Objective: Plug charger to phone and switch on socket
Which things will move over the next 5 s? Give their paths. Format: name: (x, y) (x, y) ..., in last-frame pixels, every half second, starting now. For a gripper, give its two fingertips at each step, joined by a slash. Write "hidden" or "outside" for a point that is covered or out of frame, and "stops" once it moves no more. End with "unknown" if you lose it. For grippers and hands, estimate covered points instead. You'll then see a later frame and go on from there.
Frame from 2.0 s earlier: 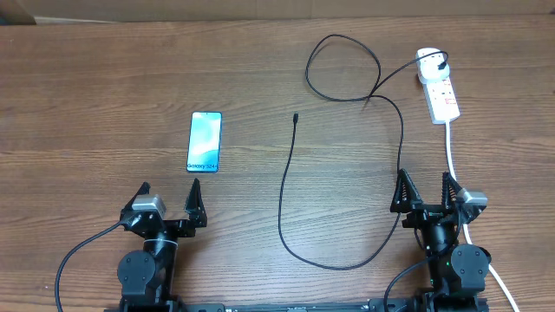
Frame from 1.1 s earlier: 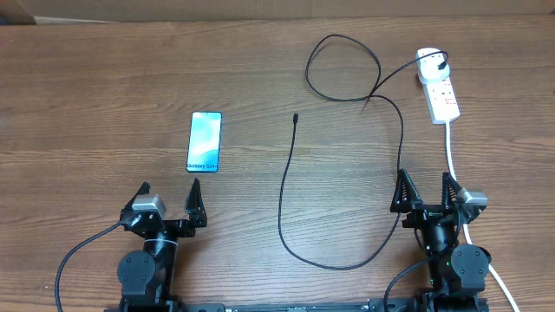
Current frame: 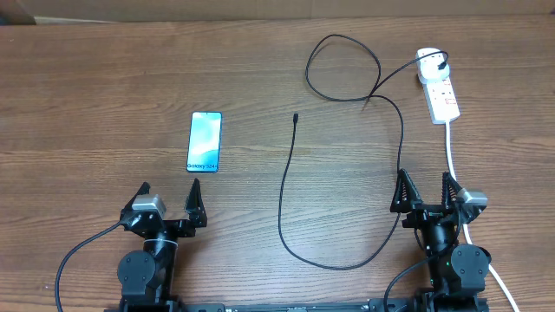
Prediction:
robot's left gripper: (150, 184)/(194, 181) (150, 184)/(194, 181) (150, 184)/(194, 181) (150, 184)/(194, 181) (150, 184)/(194, 181) (150, 184)/(194, 181) (150, 184)/(194, 181) (150, 184)/(194, 181) (152, 182)/(196, 181) (150, 168)/(198, 173) (149, 137)/(200, 142)
robot's right gripper: (404, 172)/(444, 174) (404, 172)/(444, 174) (404, 172)/(444, 174) (404, 172)/(444, 174) (404, 172)/(444, 174) (404, 172)/(444, 174) (404, 172)/(444, 174) (404, 172)/(444, 174) (405, 171)/(446, 173) (406, 175)/(449, 173) (420, 178)/(468, 175)

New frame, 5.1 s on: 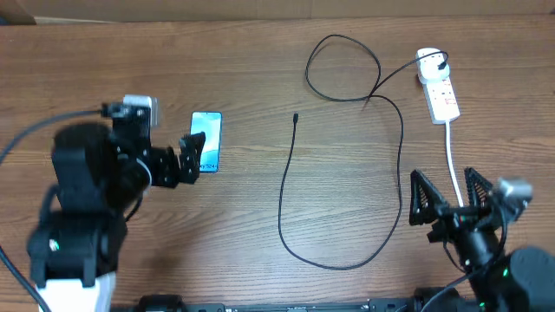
blue-screen smartphone: (205, 142) (205, 142) (205, 142) (205, 142) (205, 142) (205, 142) (205, 142) (206, 144) (206, 149) (206, 139) (221, 141)
robot's left gripper: (148, 132)/(199, 136) (147, 106)/(198, 108) (160, 112)/(201, 110) (167, 119)/(207, 116) (185, 125)/(224, 126) (188, 133)/(225, 137) (190, 139)/(224, 142) (194, 139)/(219, 142) (194, 145)/(218, 146) (195, 136)/(220, 135) (210, 139)/(234, 132)
robot's right gripper: (418, 173)/(466, 170) (406, 140)/(451, 146) (380, 121)/(420, 131) (373, 124)/(412, 132) (361, 129)/(401, 133) stops

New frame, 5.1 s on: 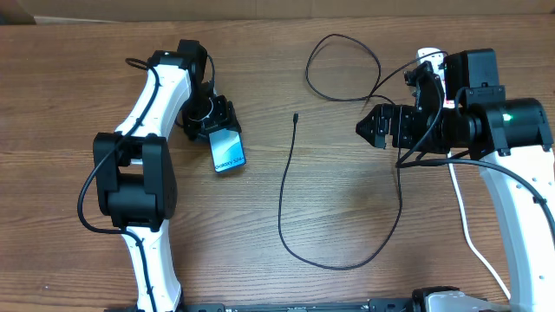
blue-screen smartphone: (224, 141) (243, 140) (265, 136) (271, 128) (277, 120) (272, 126) (266, 131) (264, 131) (266, 125) (262, 120) (262, 119)
robot's left gripper: (213, 140)/(236, 131) (236, 142)/(254, 125) (259, 144)/(271, 119) (271, 138)/(277, 109) (273, 136)/(278, 106) (270, 140)/(277, 111) (258, 149)/(268, 125) (258, 139)/(268, 115) (256, 139)/(267, 115) (254, 131)/(265, 107) (252, 131)/(262, 106)
robot's right gripper: (361, 130)/(401, 134) (361, 131)/(401, 135) (361, 132)/(401, 136) (361, 133)/(401, 137) (361, 132)/(401, 137) (357, 131)/(396, 138) (326, 126)/(364, 131) (295, 126)/(328, 133) (286, 111)/(307, 119) (280, 114)/(296, 123) (276, 111)/(290, 120)

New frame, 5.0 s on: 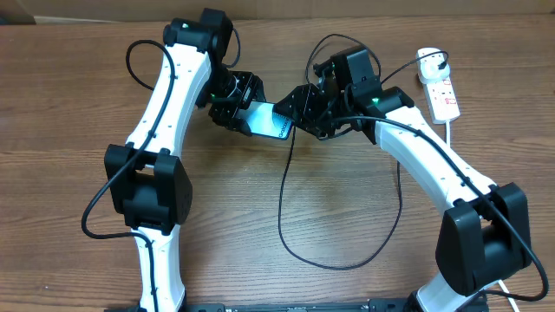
blue-screen smartphone: (262, 119) (263, 120) (263, 120) (263, 119) (262, 119) (262, 119) (262, 119) (262, 120) (263, 121) (289, 115) (317, 97)
robot's left gripper: (252, 131)/(262, 106) (253, 132)/(264, 108) (256, 132)/(265, 108) (258, 132)/(267, 108) (258, 132)/(267, 107) (258, 132)/(267, 107) (258, 132)/(267, 107) (258, 132)/(267, 107) (257, 138)/(273, 100) (236, 118)/(260, 81) (250, 84)/(263, 58)
robot's right gripper: (276, 111)/(290, 120) (274, 117)/(284, 123) (273, 118)/(280, 122) (273, 119)/(278, 122) (274, 119)/(275, 120) (275, 119)/(275, 119) (275, 119)/(275, 119) (275, 119)/(275, 119) (275, 121)/(275, 121) (302, 113)/(302, 113) (332, 96)/(332, 96)

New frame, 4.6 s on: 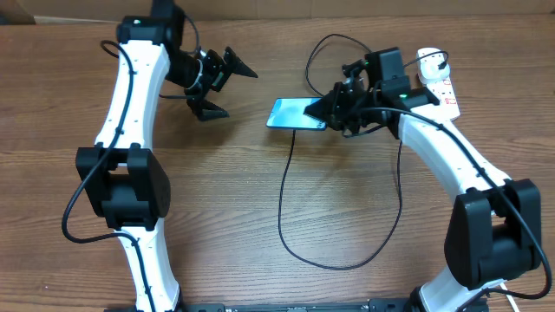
blue-screen smartphone: (297, 114) (322, 93) (323, 77) (324, 62) (318, 57) (318, 50) (312, 48) (303, 49) (303, 47) (304, 41) (305, 41)
robot's left gripper: (231, 113)/(255, 77) (257, 80)/(264, 56) (277, 86)/(276, 71) (287, 74)/(285, 62) (299, 67)/(313, 38) (299, 66)/(313, 34) (299, 58)/(313, 27) (298, 48)/(310, 17) (299, 42)/(305, 21) (302, 33)/(303, 31) (303, 34)/(303, 32)
robot's right gripper: (309, 113)/(309, 113) (334, 92)/(334, 92) (344, 79)/(344, 79) (337, 65)/(337, 65) (331, 60)/(331, 60) (334, 52)/(334, 52) (316, 48)/(316, 48) stops

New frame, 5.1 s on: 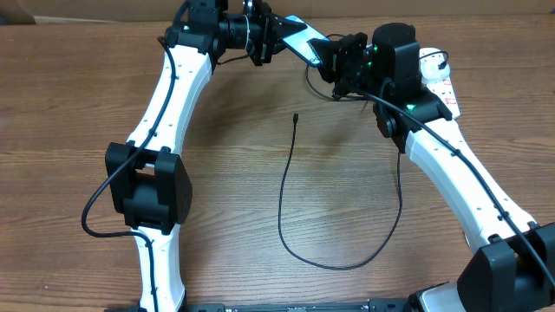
blue-screen smartphone: (305, 41) (304, 40) (299, 38) (273, 64) (266, 88) (246, 111) (233, 113) (226, 102) (223, 98) stops
robot's left gripper: (303, 34)/(303, 32) (303, 30)/(303, 29) (293, 26)/(293, 25) (274, 48)/(274, 48) (268, 73)/(268, 73) (248, 107)/(248, 106) (231, 82)/(231, 82) (226, 79)/(226, 79) stops
robot's right gripper: (312, 49)/(312, 50) (311, 44)/(315, 64) (315, 40)/(330, 75) (354, 69)/(375, 97) (333, 122)/(364, 134) (323, 133)/(353, 140) (307, 122)/(327, 124) (293, 125)/(309, 125) (291, 120)/(303, 120) stops

